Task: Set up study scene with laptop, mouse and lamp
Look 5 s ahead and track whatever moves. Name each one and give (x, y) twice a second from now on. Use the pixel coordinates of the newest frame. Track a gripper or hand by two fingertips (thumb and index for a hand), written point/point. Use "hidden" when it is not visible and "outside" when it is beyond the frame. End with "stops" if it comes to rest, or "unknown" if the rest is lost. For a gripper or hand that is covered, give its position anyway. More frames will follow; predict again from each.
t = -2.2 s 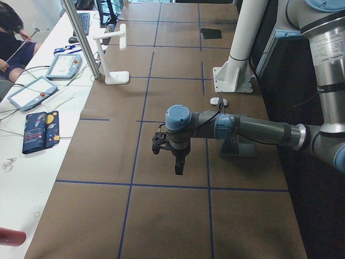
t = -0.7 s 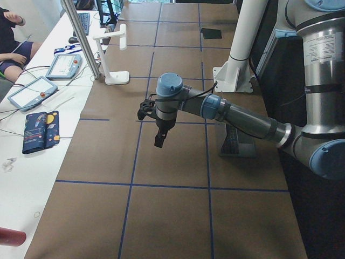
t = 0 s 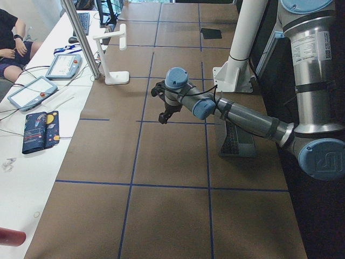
grey laptop: (235, 137) (235, 137) (235, 137) (235, 137) (235, 137) (235, 137) (235, 137) (228, 135) (220, 133) (209, 127) (185, 109)
hand on the left: (14, 51)/(15, 55) (10, 38)/(12, 42) stops
robot's left gripper: (166, 122)/(178, 111) (186, 115)/(200, 107) (201, 105)/(217, 100) (212, 109)/(228, 104) (216, 113)/(232, 109) (216, 116)/(231, 113) (223, 117)/(227, 116) (212, 111)/(213, 111) (199, 112)/(200, 112) (186, 102)/(187, 102) (168, 82)/(169, 82)

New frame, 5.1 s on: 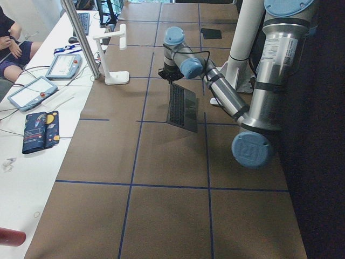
grey laptop: (181, 106) (167, 95) (159, 91) (150, 88) (146, 86) stops
hand on the left: (9, 38)/(11, 42) (9, 37)/(11, 41) (9, 37)/(11, 41) (10, 38)/(12, 42) (12, 38)/(15, 43) (15, 39)/(18, 45) (16, 40)/(20, 46) stops
robot's left gripper: (166, 78)/(167, 78) (147, 64)/(148, 64) (137, 61)/(138, 61) (134, 64)/(136, 64) (133, 65)/(145, 67) (139, 69)/(154, 71) (142, 101)/(158, 97) (157, 132)/(166, 120) (165, 144)/(172, 130) (169, 150)/(175, 135) (170, 152)/(175, 136)
robot's right gripper: (182, 1)/outside (182, 1)/outside (182, 1)/outside (182, 1)/outside (182, 1)/outside (181, 1)/outside (179, 2)/outside (178, 7)/(178, 3) (185, 15)/(186, 12) (197, 19)/(197, 16) (202, 23)/(202, 19)

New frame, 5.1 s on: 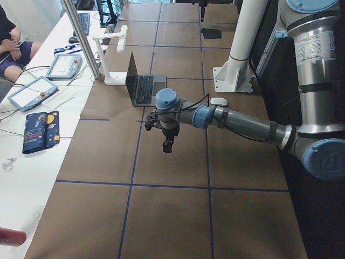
black mouse pad: (211, 33) (211, 33) (211, 33) (211, 33) (211, 33) (211, 33) (204, 36) (192, 39) (177, 46) (161, 53) (151, 57)
robot's right gripper: (203, 23)/(202, 20) (204, 26)/(204, 23) (205, 32)/(205, 28) (206, 34)/(206, 31) (206, 33)/(206, 32) (205, 32)/(205, 32) (199, 32)/(199, 32) (188, 35)/(188, 35) (173, 41)/(173, 41) (155, 48)/(156, 48) (145, 52)/(145, 52)

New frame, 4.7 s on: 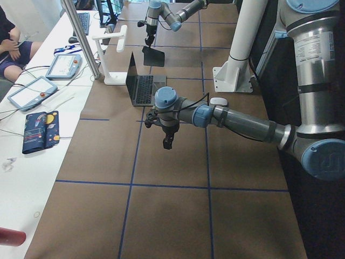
robot's left gripper: (170, 148)/(176, 132) (170, 147)/(176, 131) (171, 146)/(176, 130) (171, 146)/(176, 130) (171, 145)/(176, 130) (170, 142)/(175, 127) (171, 127)/(176, 113) (175, 118)/(179, 105) (192, 109)/(193, 98) (208, 107)/(208, 96) (219, 105)/(219, 94)
robot's right gripper: (149, 51)/(149, 51) (144, 52)/(144, 52) (147, 55)/(148, 55) (150, 57)/(150, 57) (149, 56)/(150, 55) (147, 54)/(151, 50) (151, 43)/(154, 39) (160, 27)/(160, 23) (172, 13)/(170, 9) (178, 3)/outside (178, 1)/outside

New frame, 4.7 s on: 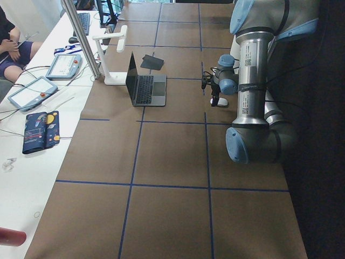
white computer mouse: (219, 101) (219, 101) (219, 101) (219, 101) (219, 101) (218, 101) (217, 100) (216, 101) (210, 93) (203, 85) (195, 76)
robot's left gripper: (214, 106)/(214, 95) (222, 105)/(222, 94) (223, 107)/(224, 97) (224, 108)/(224, 98) (224, 107)/(224, 97) (222, 106)/(222, 98) (219, 105)/(219, 99) (218, 105)/(218, 99) (216, 100)/(216, 94) (208, 91)/(208, 84) (194, 80)/(195, 73)

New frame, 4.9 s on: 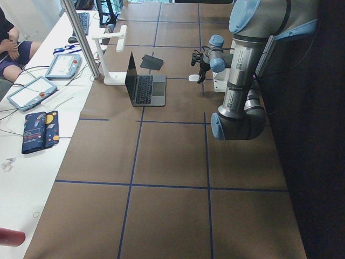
white computer mouse: (197, 78) (185, 70) (173, 63) (161, 55) (160, 56) (159, 57) (158, 58) (158, 58) (158, 58) hidden hidden
robot's left gripper: (197, 82)/(197, 75) (182, 70)/(182, 64) (170, 60)/(171, 55) (164, 59)/(164, 54) (161, 62)/(161, 56) (161, 58)/(162, 51) (160, 56)/(160, 48) (165, 60)/(167, 52) (170, 68)/(173, 59) (170, 75)/(174, 66) (165, 85)/(172, 76)

